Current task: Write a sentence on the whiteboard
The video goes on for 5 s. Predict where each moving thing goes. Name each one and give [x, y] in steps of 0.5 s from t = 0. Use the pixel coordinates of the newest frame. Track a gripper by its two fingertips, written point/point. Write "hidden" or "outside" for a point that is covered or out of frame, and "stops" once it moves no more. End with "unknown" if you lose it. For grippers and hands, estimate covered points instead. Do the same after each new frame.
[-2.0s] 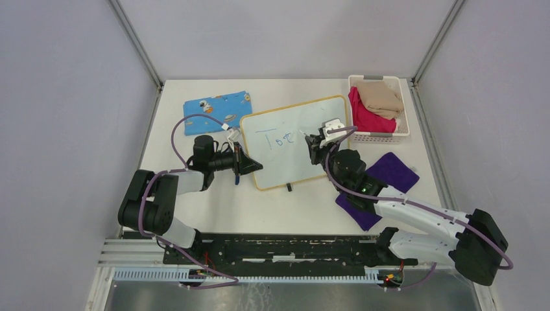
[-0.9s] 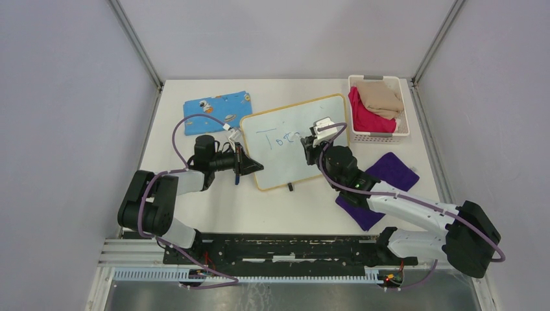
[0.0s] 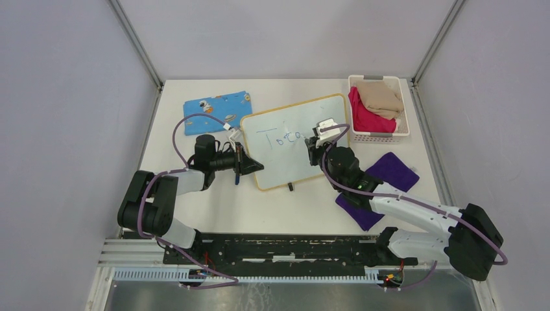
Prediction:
white marker pen: [308, 141] [308, 140] [311, 142] [312, 142] [314, 141] [316, 138] [320, 132] [318, 132] [317, 142] [306, 151] [319, 134]
robot's right gripper: [308, 139]/[310, 138] [307, 137]/[309, 136] [310, 141]/[312, 140] [310, 134]/[312, 133] [311, 134]/[313, 133] [316, 139]/[318, 139] [320, 129]/[322, 128] [317, 130]/[319, 130] [317, 141]/[319, 140] [299, 151]/[301, 150] [321, 129]/[323, 129]

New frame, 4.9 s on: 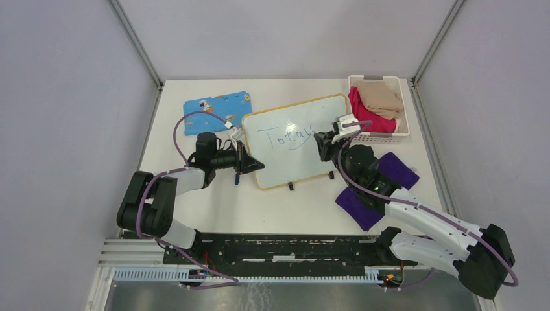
white marker pen: [318, 136] [324, 126] [324, 125] [326, 126] [329, 129] [330, 131] [328, 132] [330, 133] [332, 135] [327, 139] [323, 143]
robot's right gripper: [316, 134]/[318, 133] [323, 123]/[325, 123] [323, 122]/[325, 122] [324, 126]/[326, 126] [332, 126]/[334, 125] [330, 126]/[332, 126] [326, 128]/[328, 128] [331, 131]/[333, 131] [331, 135]/[333, 134] [322, 137]/[324, 136] [322, 141]/[324, 140]

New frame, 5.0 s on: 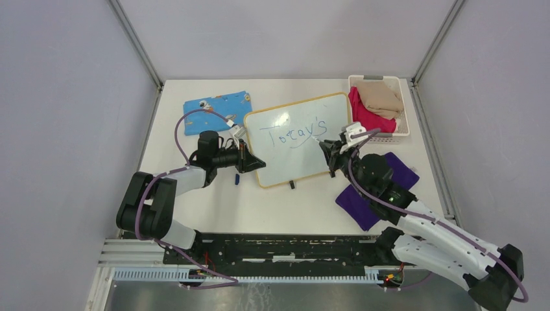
white marker pen: [323, 143] [293, 177] [283, 178] [280, 177] [278, 177] [280, 177] [283, 175] [287, 175] [289, 179] [279, 179] [283, 176]
robot's right gripper: [320, 142]/[323, 141] [291, 172]/[292, 170] [279, 174]/[281, 172] [277, 172]/[278, 170] [276, 172]/[278, 170] [278, 174]/[280, 173] [284, 171]/[286, 170] [285, 169]/[287, 168] [287, 178]/[288, 176] [277, 178]/[279, 177] [280, 174]/[281, 173]

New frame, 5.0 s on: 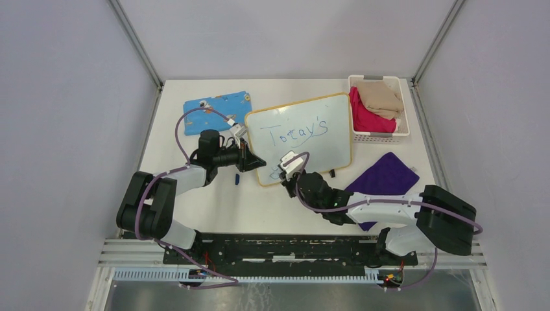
white marker pen: [284, 175] [292, 171] [292, 171] [292, 172] [296, 171] [294, 168] [292, 168] [298, 170] [300, 168] [299, 167] [301, 171]
robot's right gripper: [281, 174]/[283, 172] [290, 167]/[291, 166] [290, 169]/[292, 168] [292, 170]/[293, 169] [294, 168]/[296, 167] [292, 166]/[294, 165] [290, 166]/[292, 164] [295, 170]/[297, 169] [298, 165]/[299, 164] [296, 165]/[298, 163] [299, 169]/[301, 168]

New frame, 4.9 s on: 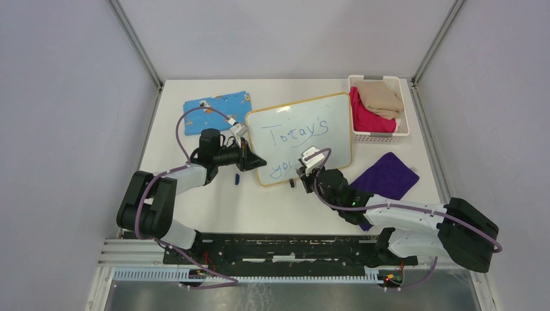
white marker pen: [301, 172] [303, 168] [303, 164] [305, 169] [308, 167] [306, 164] [308, 166] [308, 167] [309, 168] [313, 163] [326, 159]
robot's right gripper: [299, 169]/[300, 168] [301, 166]/[303, 165] [301, 161]/[302, 160] [303, 167]/[304, 166] [306, 165]/[308, 164] [303, 162]/[305, 161] [304, 163]/[306, 162] [308, 169]/[310, 168] [306, 166]/[307, 165] [310, 160]/[312, 159] [318, 155]/[320, 154]

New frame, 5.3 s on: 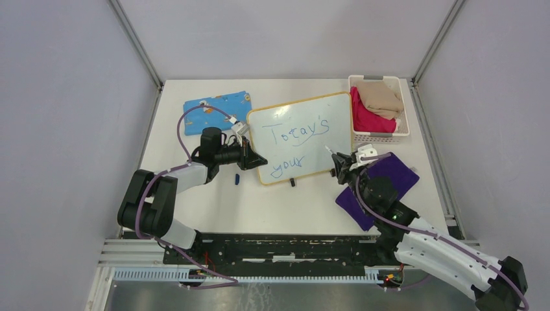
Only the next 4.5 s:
white marker pen: [334, 155] [326, 163] [325, 158] [325, 158] [325, 159] [327, 161] stops
robot's right gripper: [333, 154]/[335, 153] [324, 161]/[326, 160] [324, 155]/[326, 155] [324, 156]/[326, 155] [325, 152]/[327, 152] [325, 152]/[327, 152] [326, 162]/[328, 162] [327, 164]/[329, 163] [323, 159]/[325, 159] [323, 164]/[325, 163]

